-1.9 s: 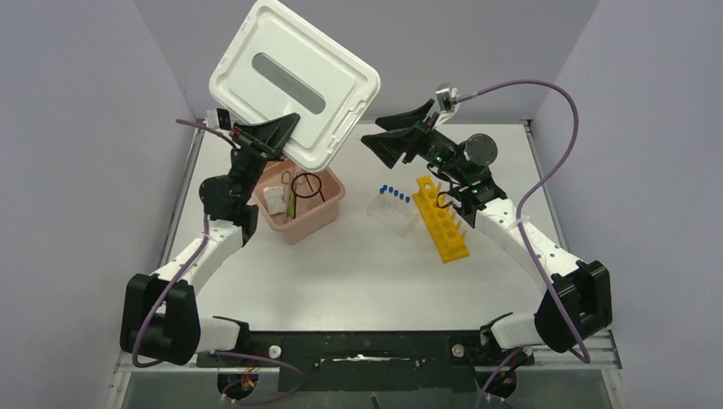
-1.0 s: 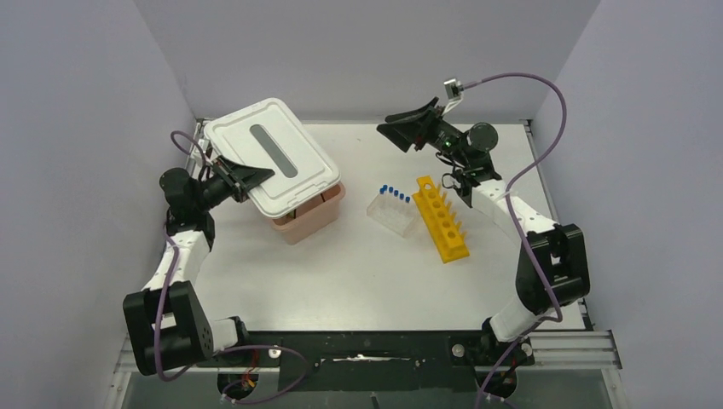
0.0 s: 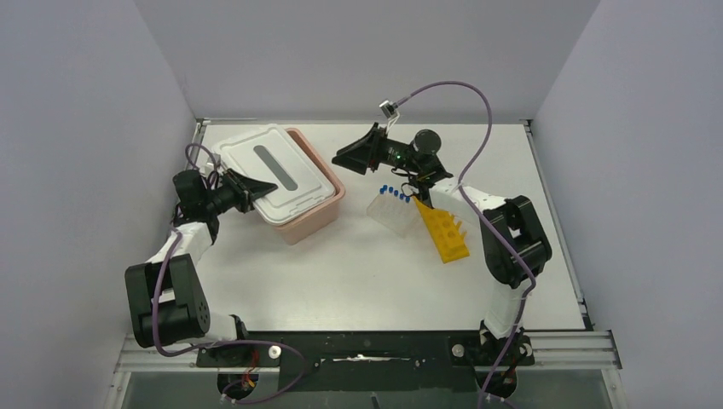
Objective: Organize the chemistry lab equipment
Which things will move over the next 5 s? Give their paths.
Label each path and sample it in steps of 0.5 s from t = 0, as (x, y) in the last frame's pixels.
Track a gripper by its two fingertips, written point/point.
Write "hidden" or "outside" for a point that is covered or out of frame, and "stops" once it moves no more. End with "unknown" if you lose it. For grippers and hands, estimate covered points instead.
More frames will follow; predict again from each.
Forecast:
white bin lid with grey handle: (273, 173) (262, 148) (267, 145) (269, 143) (269, 143) (269, 148) (264, 147) (261, 144) (261, 143) (270, 137) (296, 122)
robot's left gripper: (275, 187)/(276, 185) (266, 167)/(266, 164) (268, 167)/(267, 166) (268, 169)/(267, 167) (270, 174)/(267, 169) (267, 173)/(266, 171) (263, 172)/(262, 171) (260, 168)/(260, 167) (261, 169)/(260, 168) (262, 174)/(259, 169) (252, 187)/(253, 178)
robot's right gripper: (332, 160)/(336, 152) (326, 172)/(333, 167) (327, 156)/(329, 153) (328, 156)/(327, 154) (332, 154)/(331, 155) (336, 152)/(335, 154) (328, 157)/(327, 162) (327, 155)/(328, 158) (314, 163)/(313, 165) (315, 162)/(314, 163) (340, 142)/(340, 144)

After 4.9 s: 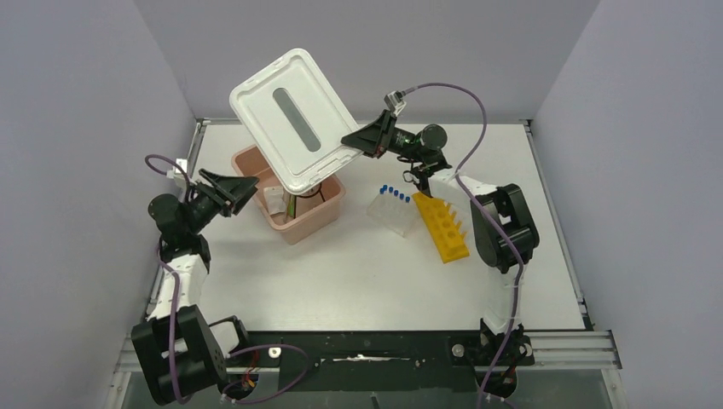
white bin lid with grey handle: (297, 120) (291, 138) (286, 162) (288, 167) (290, 169) (290, 171) (290, 174) stops
robot's left gripper: (255, 186)/(256, 177) (228, 160)/(230, 153) (237, 153)/(238, 146) (263, 154)/(265, 146) (265, 155)/(266, 146) (266, 154)/(267, 146) (271, 155)/(271, 147) (273, 154)/(272, 145) (274, 153)/(273, 145) (278, 151)/(277, 143) (274, 130)/(273, 123)
robot's right gripper: (340, 141)/(340, 143) (331, 151)/(331, 154) (321, 169)/(322, 172) (321, 173)/(322, 177) (322, 177)/(323, 181) (319, 179)/(320, 183) (318, 174)/(323, 184) (320, 176)/(332, 188) (329, 180)/(346, 189) (341, 178)/(350, 181) (327, 169)/(330, 169)

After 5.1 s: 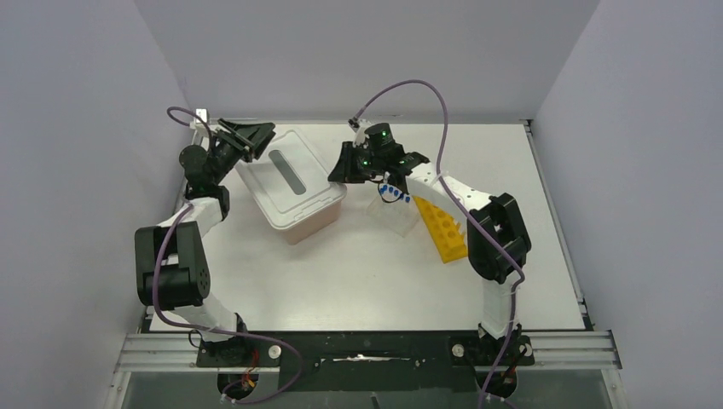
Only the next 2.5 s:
robot's left gripper: (273, 131)/(273, 124) (284, 149)/(285, 140) (279, 146)/(281, 137) (250, 117)/(263, 109) (238, 144)/(258, 136) (245, 158)/(266, 150)
robot's right gripper: (330, 178)/(333, 178) (328, 173)/(334, 172) (307, 149)/(319, 146) (311, 155)/(325, 152) (353, 154)/(389, 133) (428, 167)/(471, 159)

